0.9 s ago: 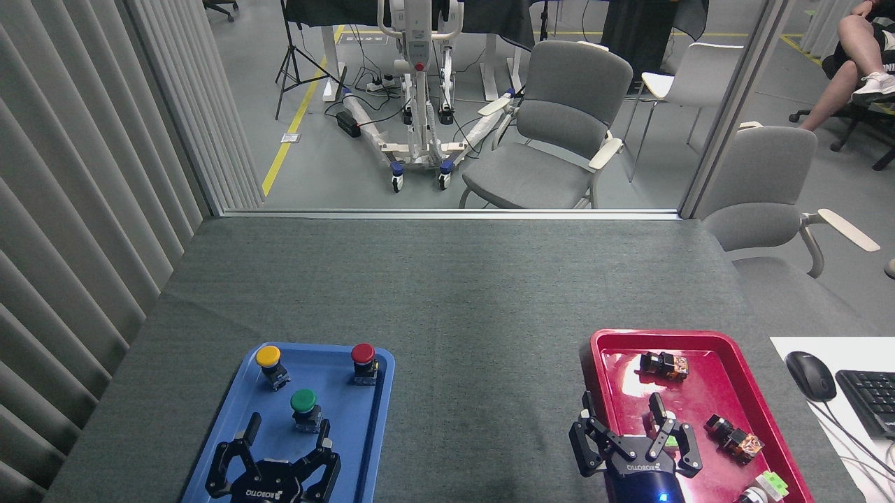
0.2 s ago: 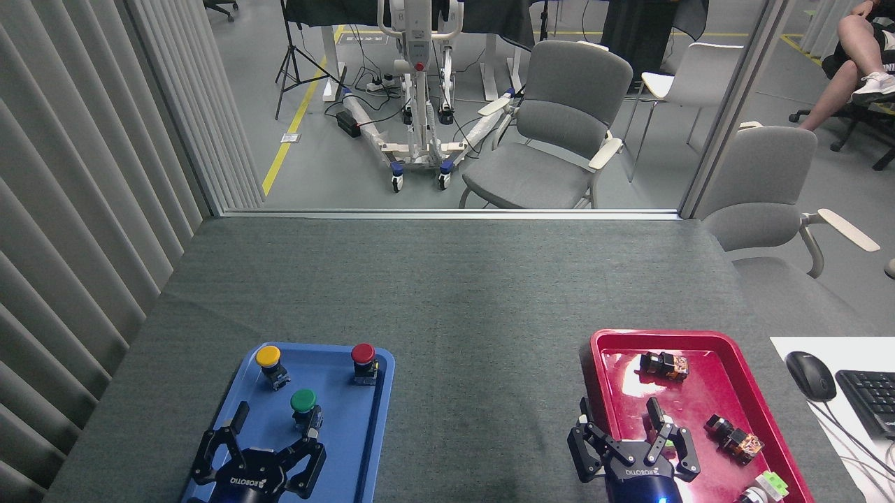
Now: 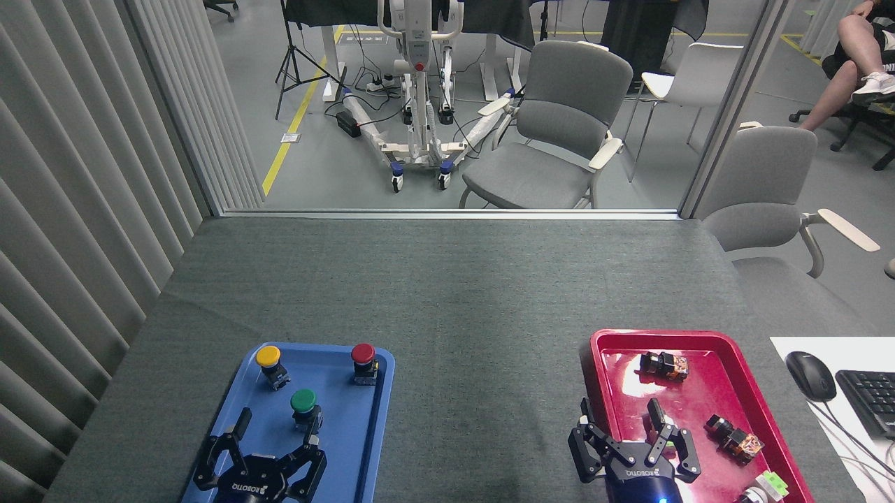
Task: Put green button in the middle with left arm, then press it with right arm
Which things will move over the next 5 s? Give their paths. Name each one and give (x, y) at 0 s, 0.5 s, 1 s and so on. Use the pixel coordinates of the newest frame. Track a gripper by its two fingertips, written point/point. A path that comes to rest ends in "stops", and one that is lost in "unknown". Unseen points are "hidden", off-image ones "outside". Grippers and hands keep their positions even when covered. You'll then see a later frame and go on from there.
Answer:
green push button: (305, 409) (305, 409) (305, 409) (305, 409) (309, 411) (375, 409) (478, 416) (493, 423) (485, 429) stops
robot's left gripper: (249, 404)/(310, 411) (263, 422)/(321, 429) (279, 410)/(331, 416) (292, 405)/(335, 410) (314, 405)/(314, 405) (380, 393)/(380, 393) (499, 418)/(499, 418) (504, 407)/(504, 407) (459, 417)/(505, 443) (426, 419)/(478, 447) (241, 368)/(301, 386)
robot's right gripper: (648, 399)/(586, 399) (647, 400)/(585, 400) (645, 400)/(584, 401) (646, 401)/(585, 401) (659, 407)/(597, 406) (656, 398)/(595, 398) (655, 393)/(594, 394) (643, 391)/(585, 393) (634, 390)/(576, 392) (581, 380)/(565, 382) (501, 383)/(501, 383)

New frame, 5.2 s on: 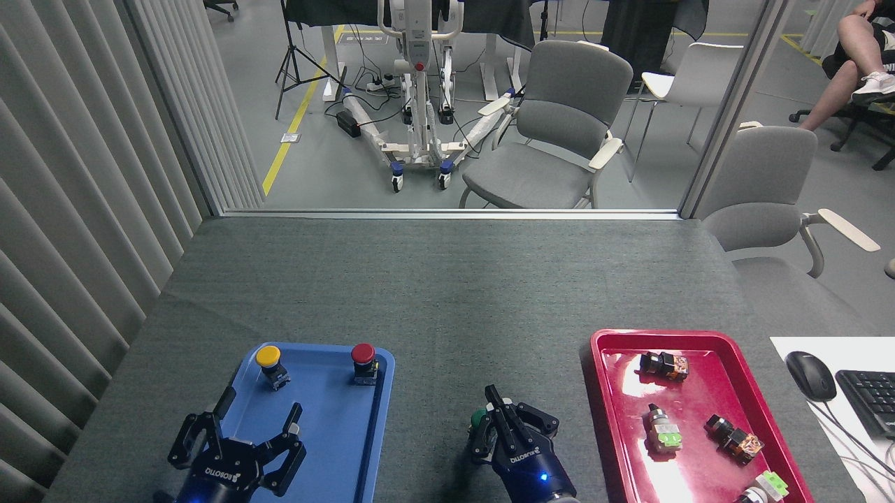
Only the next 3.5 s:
robot's left gripper: (233, 383)/(294, 397) (213, 389)/(274, 398) (189, 387)/(252, 390) (177, 391)/(243, 389) (195, 385)/(257, 392) (316, 406)/(365, 435) (251, 392)/(311, 406) (189, 407)/(253, 410)
robot's right gripper: (489, 388)/(489, 388) (484, 394)/(484, 394) (483, 410)/(482, 410) (488, 398)/(488, 398) (544, 382)/(488, 392) (611, 407)/(554, 409) (639, 412)/(580, 412) (647, 417)/(587, 417)

